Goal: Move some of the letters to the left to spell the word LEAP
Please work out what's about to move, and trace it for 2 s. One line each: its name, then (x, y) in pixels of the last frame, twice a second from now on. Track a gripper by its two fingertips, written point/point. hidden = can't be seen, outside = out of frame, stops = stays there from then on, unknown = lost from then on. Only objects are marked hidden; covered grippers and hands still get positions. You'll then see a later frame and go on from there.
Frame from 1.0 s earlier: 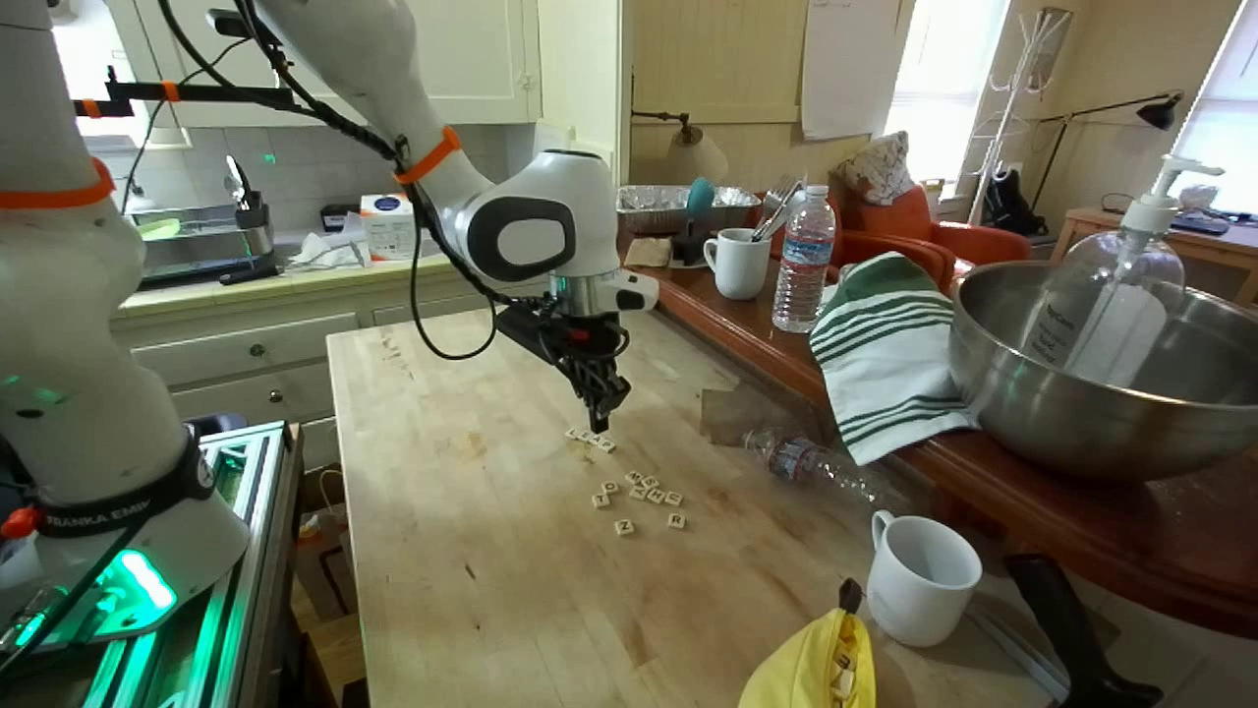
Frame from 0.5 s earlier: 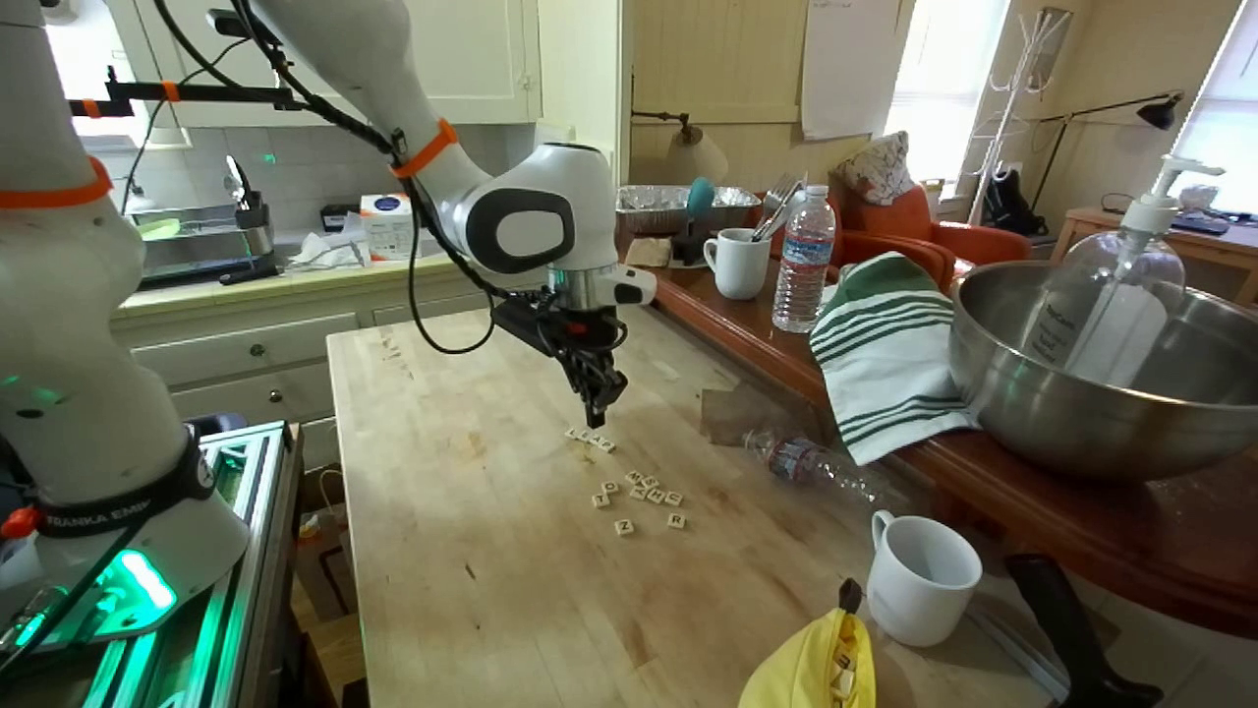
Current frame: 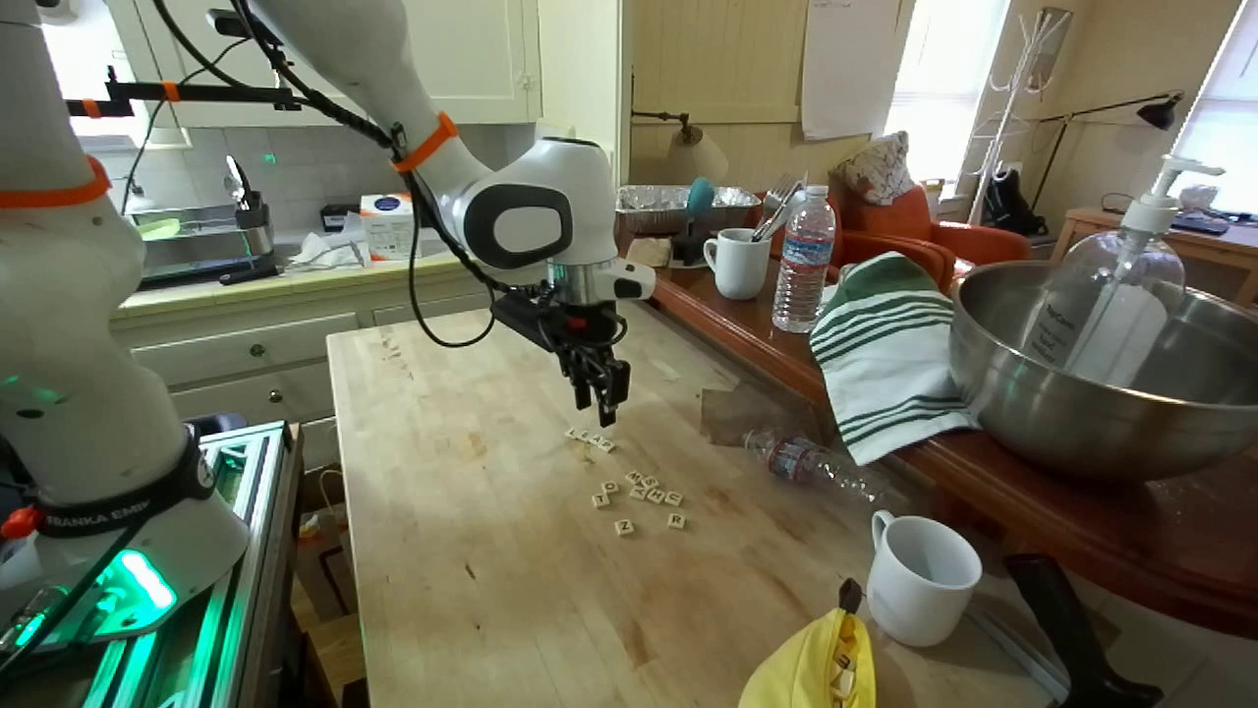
gripper: (608, 424)/(586, 409) (609, 417)/(571, 393) (604, 409)/(562, 387) stops

